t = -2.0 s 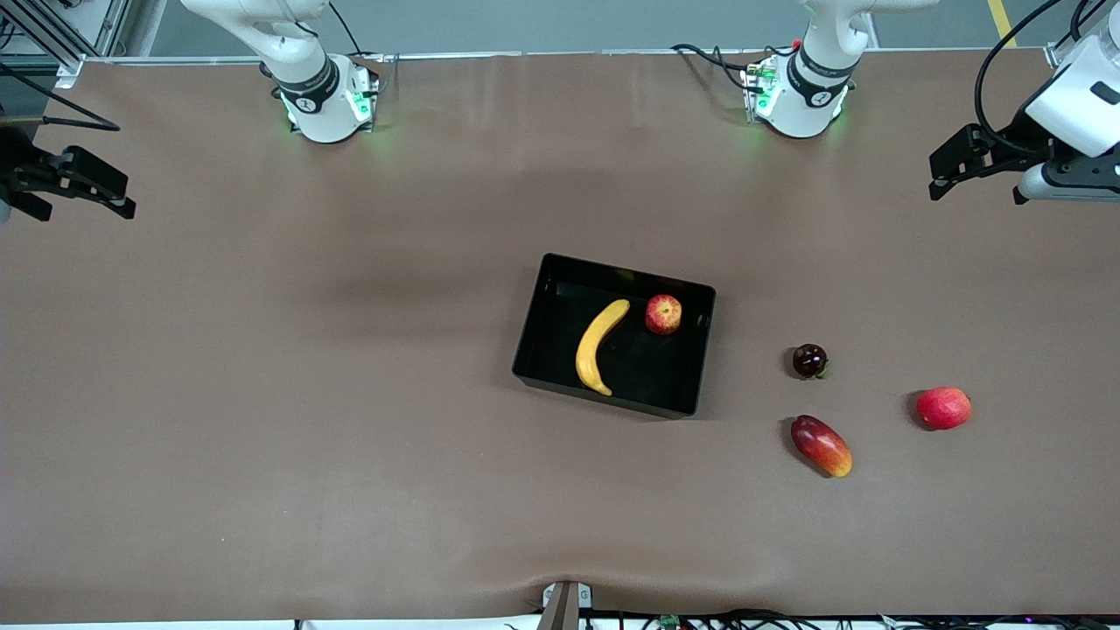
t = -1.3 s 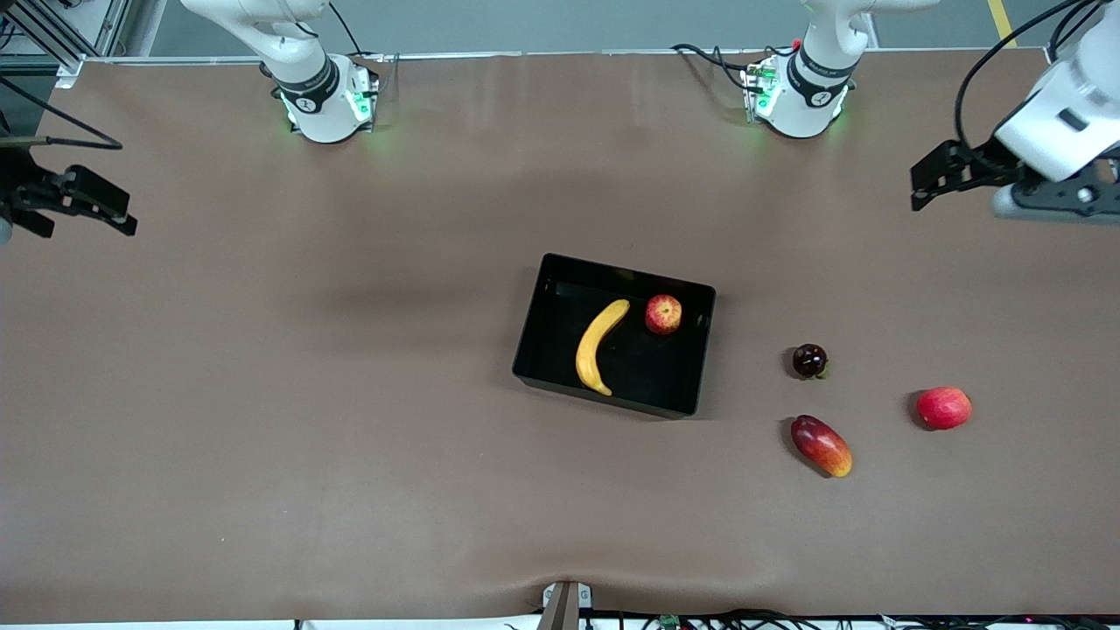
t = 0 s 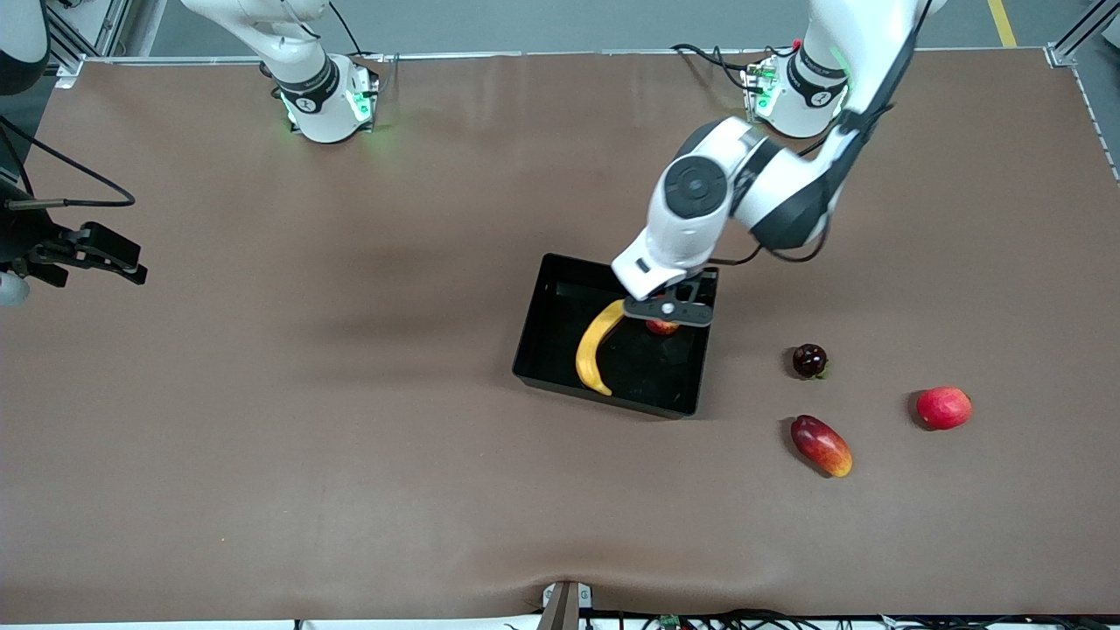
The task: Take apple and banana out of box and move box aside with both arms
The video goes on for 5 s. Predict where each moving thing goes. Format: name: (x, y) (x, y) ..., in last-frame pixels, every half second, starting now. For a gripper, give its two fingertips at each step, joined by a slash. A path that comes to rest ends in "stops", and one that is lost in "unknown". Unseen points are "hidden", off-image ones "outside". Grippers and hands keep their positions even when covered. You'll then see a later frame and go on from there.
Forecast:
red-yellow apple: (663, 315) (663, 315) (664, 316) (665, 317) (669, 315) hidden (869, 366) (883, 373) stops
robot's left gripper: (636, 289)/(687, 296) (633, 302)/(680, 307) (639, 306)/(685, 311) (644, 311)/(676, 314) (654, 320)/(691, 321) (755, 335)/(799, 340) (859, 356)/(902, 363) (868, 367)/(906, 373) (874, 367)/(910, 373) (864, 367)/(911, 375) (844, 363)/(901, 373)
robot's right gripper: (68, 280)/(141, 278) (66, 280)/(139, 278) (66, 274)/(139, 271) (75, 270)/(147, 267) (77, 271)/(149, 268) (92, 280)/(162, 277) (97, 285)/(165, 282) (113, 287)/(176, 285) (121, 277)/(181, 280) (126, 266)/(185, 271) (126, 269)/(185, 273)

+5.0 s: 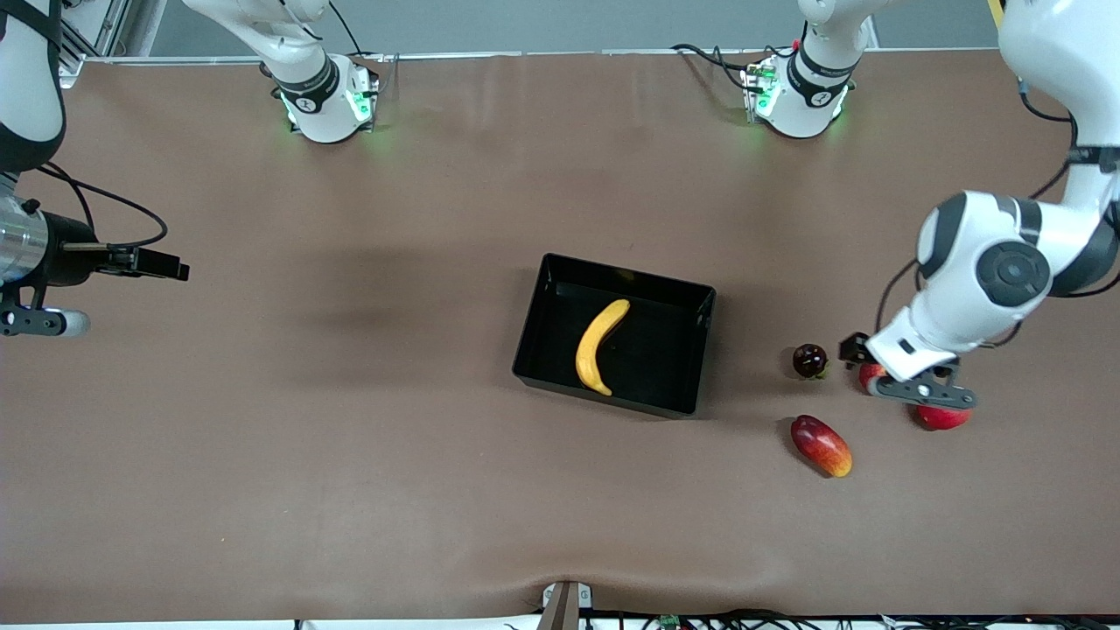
yellow banana: (597, 347) (597, 347) (597, 347) (596, 347) (596, 347) (595, 345) (595, 344) (609, 366) (664, 379) (782, 410) (900, 441)
robot's left gripper: (849, 365)/(906, 375) (718, 336)/(774, 344) (594, 315)/(645, 321) (570, 325)/(616, 331) (565, 330)/(609, 335) (570, 330)/(598, 333) (571, 333)/(588, 334) (583, 356)/(602, 357) (630, 358)/(651, 359) (762, 392)/(785, 393) (875, 431)/(897, 434)
robot's right gripper: (126, 269)/(185, 273) (127, 270)/(186, 274) (130, 274)/(187, 279) (135, 275)/(190, 280) (141, 276)/(196, 281) (195, 275)/(248, 277) (233, 271)/(283, 270) (289, 270)/(341, 265) (387, 279)/(440, 279) (469, 295)/(519, 299) (492, 306)/(538, 313)

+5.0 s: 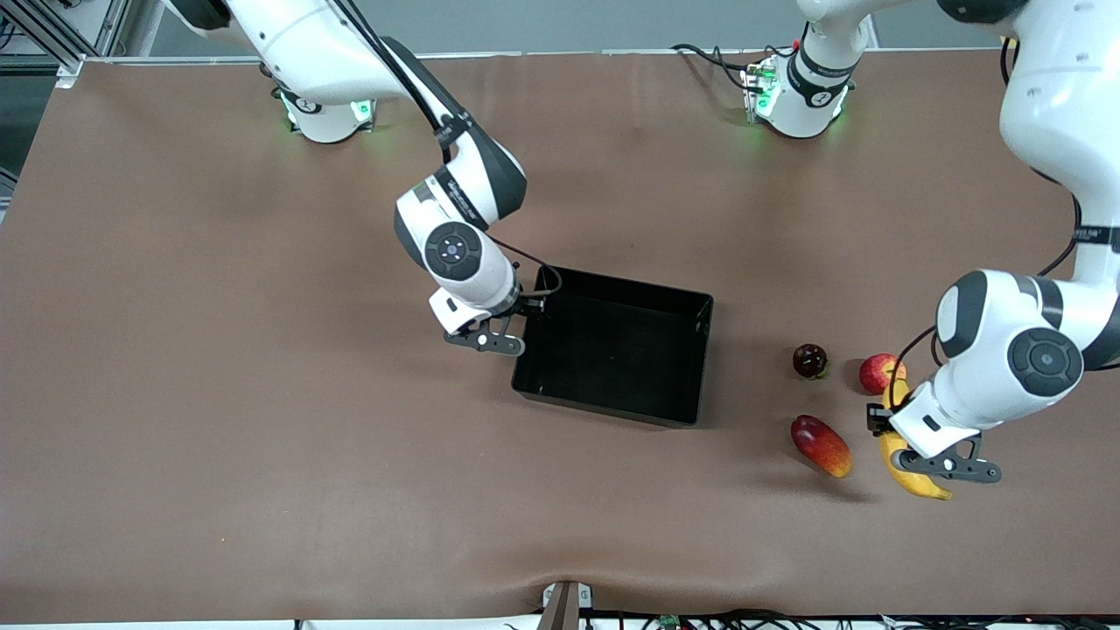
yellow banana: (908, 443) (903, 464) (885, 460) stops
black box: (613, 345) (613, 345) (610, 355) (559, 362) (429, 352) (303, 343) (255, 332) (244, 331) (251, 332) stops
robot's left gripper: (876, 432)/(898, 436) (875, 452)/(895, 455) (860, 450)/(878, 453) (849, 448)/(888, 454) (865, 451)/(919, 460) (882, 435)/(938, 451) (923, 420)/(983, 434) (906, 394)/(969, 396) (928, 362)/(999, 360) (934, 349)/(1007, 346) (953, 301)/(1035, 294)
robot's right gripper: (494, 307)/(539, 315) (524, 319)/(536, 322) (526, 326)/(529, 327) (472, 323)/(475, 324) (341, 309)/(344, 310) (206, 313)/(208, 314) (166, 316)/(169, 317) (160, 320)/(162, 320) (176, 318)/(178, 318) (156, 314)/(181, 311) (42, 338)/(93, 328)

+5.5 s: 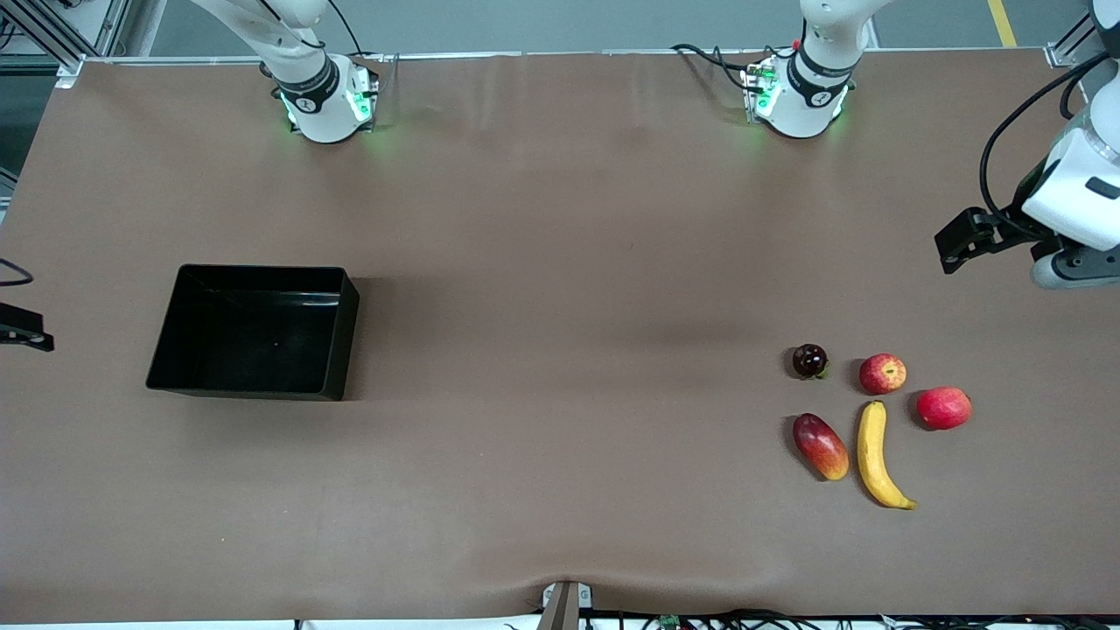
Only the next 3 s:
robot's left gripper: (946, 267)/(1029, 259) (941, 242)/(1021, 231) (930, 213)/(1009, 203) (922, 211)/(998, 203) (926, 209)/(1004, 208) (941, 212)/(1018, 214) (941, 204)/(1018, 206)
robot's right gripper: outside/(49, 345) (35, 342)/(120, 332) (88, 265)/(160, 263) (80, 237)/(151, 239) stops

